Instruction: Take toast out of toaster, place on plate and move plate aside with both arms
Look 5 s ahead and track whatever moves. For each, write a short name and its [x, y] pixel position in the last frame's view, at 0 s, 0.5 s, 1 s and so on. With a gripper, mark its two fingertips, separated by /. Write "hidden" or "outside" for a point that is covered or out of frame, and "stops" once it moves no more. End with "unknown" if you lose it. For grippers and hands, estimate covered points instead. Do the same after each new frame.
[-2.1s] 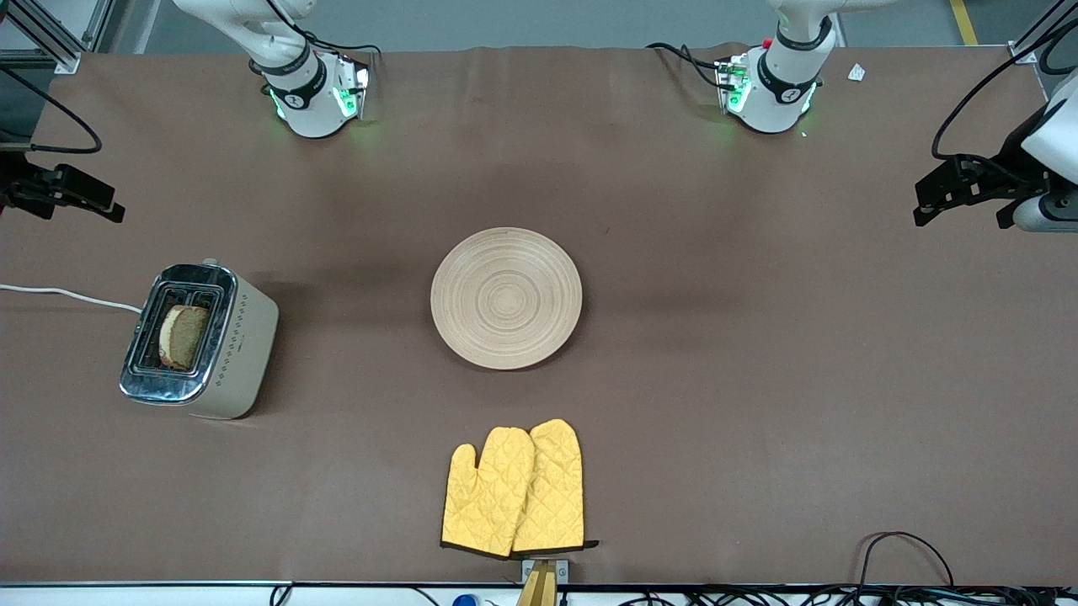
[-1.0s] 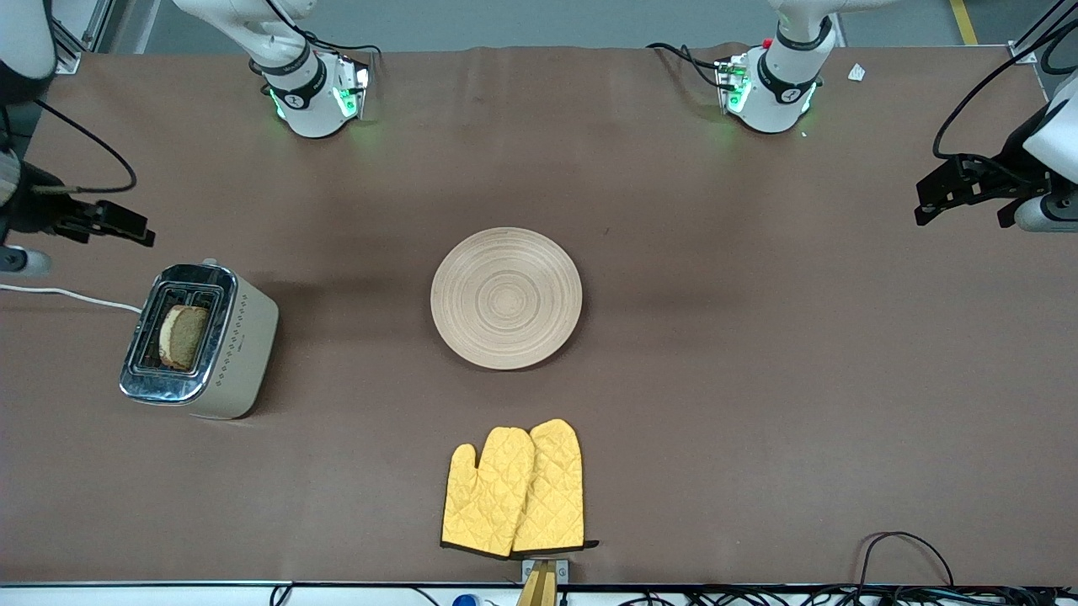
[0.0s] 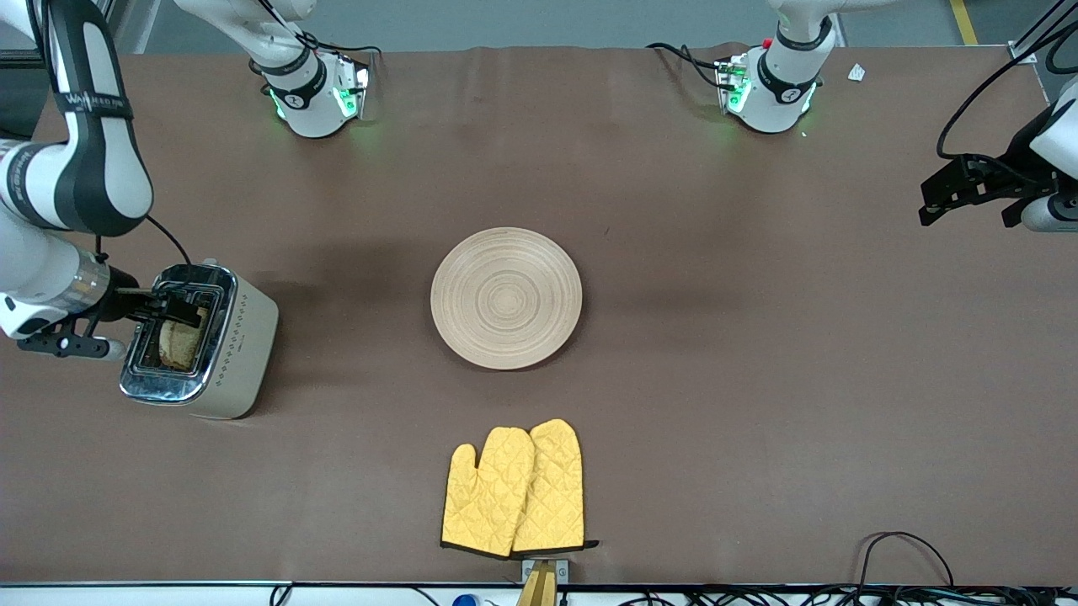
slice of toast: [189, 338] [188, 338] [170, 332] [178, 307] [255, 291] [410, 307] [477, 298] [495, 298] [495, 300] [485, 301] [482, 305]
robot's left gripper: [925, 219]/[1001, 221] [925, 219]/[1001, 221] [925, 219]/[1001, 221] [925, 219]/[1002, 221] [926, 219]/[1002, 221] [926, 219]/[1003, 221] [927, 219]/[1003, 221] [927, 219]/[1003, 221] [925, 220]/[1001, 222] [844, 231]/[906, 242] [767, 261]/[810, 273]
robot's right gripper: [144, 317]/[194, 322] [163, 331]/[188, 333] [156, 335]/[161, 335] [113, 289]/[118, 288] [241, 281]/[245, 280] [387, 302]/[389, 302] [456, 297]/[457, 297] [480, 294]/[481, 293] [475, 296]/[476, 295] [462, 300]/[467, 296] [446, 304]/[466, 289]

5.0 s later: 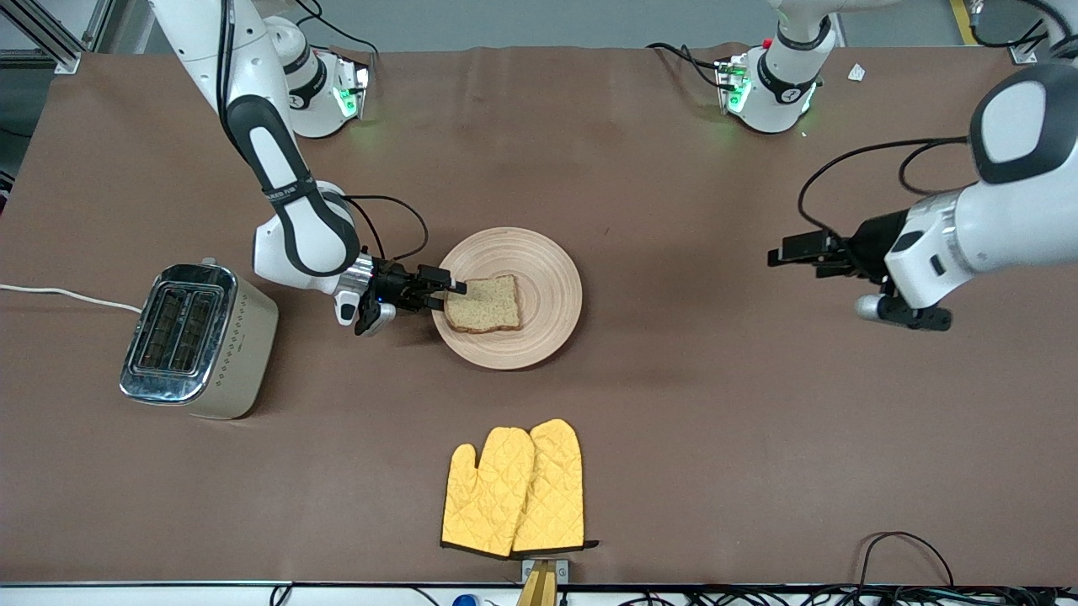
slice of toast: [482, 305] [482, 305] [482, 305] [482, 305] [482, 305] [482, 305] [482, 305] [482, 305] [482, 306] [495, 327] [553, 343]
round wooden plate: [507, 298] [507, 298] [507, 298] [507, 298] [507, 298] [507, 298] [507, 298] [507, 298] [506, 299] [516, 318] [573, 333]
robot's left gripper: [770, 259]/[815, 270] [711, 285]/[741, 295] [639, 304]/[661, 312] [599, 308]/[614, 316] [580, 309]/[590, 316] [579, 301]/[587, 307] [575, 298]/[583, 304] [568, 296]/[574, 300] [570, 298]/[572, 299] [574, 305]/[575, 306] [633, 336]/[634, 338]
robot's right gripper: [447, 304]/[466, 289] [438, 309]/[458, 292] [395, 312]/[418, 298] [279, 293]/[310, 279] [125, 259]/[176, 245] [49, 235]/[114, 226] [55, 228]/[121, 224] stops

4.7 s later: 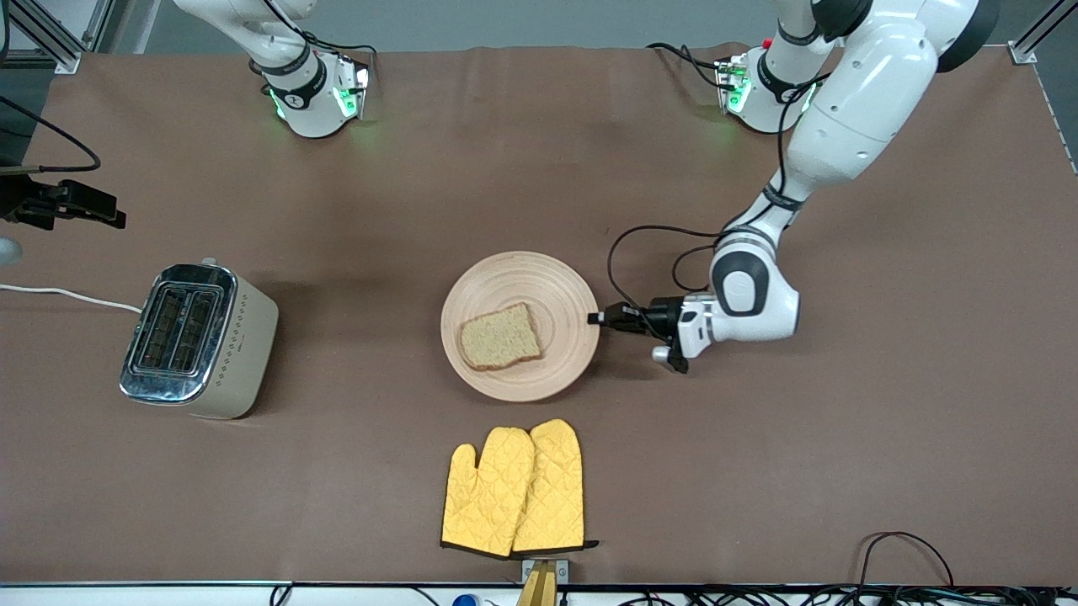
slice of toast: [500, 337] [586, 347] [671, 357] [752, 367] [765, 367] stops
round wooden plate: [520, 327] [605, 336] [690, 346] [771, 355] [783, 355] stops
robot's left gripper: [589, 321]/[590, 322] [677, 340]/[678, 341] [791, 343]/[792, 344] [842, 340]/[842, 341] [849, 339]/[849, 340] [849, 337]/[849, 340] [871, 341]/[869, 346] [902, 346]/[910, 348] [901, 337]/[931, 329] [893, 317]/[944, 310] [912, 289]/[976, 281]
robot's right gripper: [55, 223]/[121, 221] [56, 222]/[122, 221] [57, 221]/[123, 220] [68, 220]/[134, 218] [66, 219]/[132, 218] [48, 226]/[114, 227] [33, 233]/[101, 236] stops

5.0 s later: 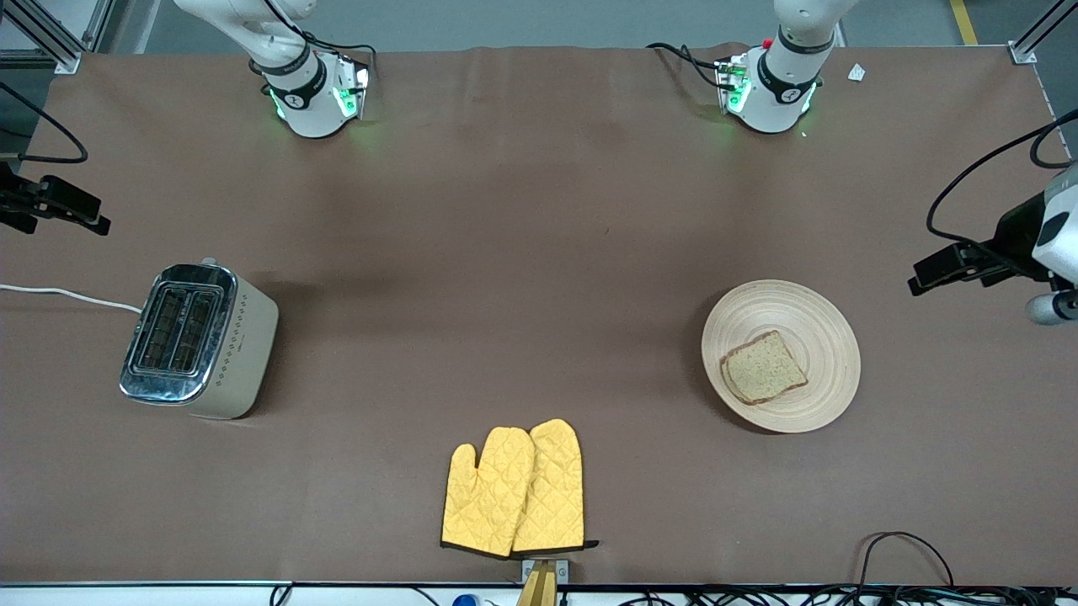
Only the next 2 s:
robot's left gripper: [917, 287]/[982, 279] [939, 255]/[1011, 248] [926, 221]/[1007, 214] [911, 191]/[987, 186] [902, 173]/[976, 173]

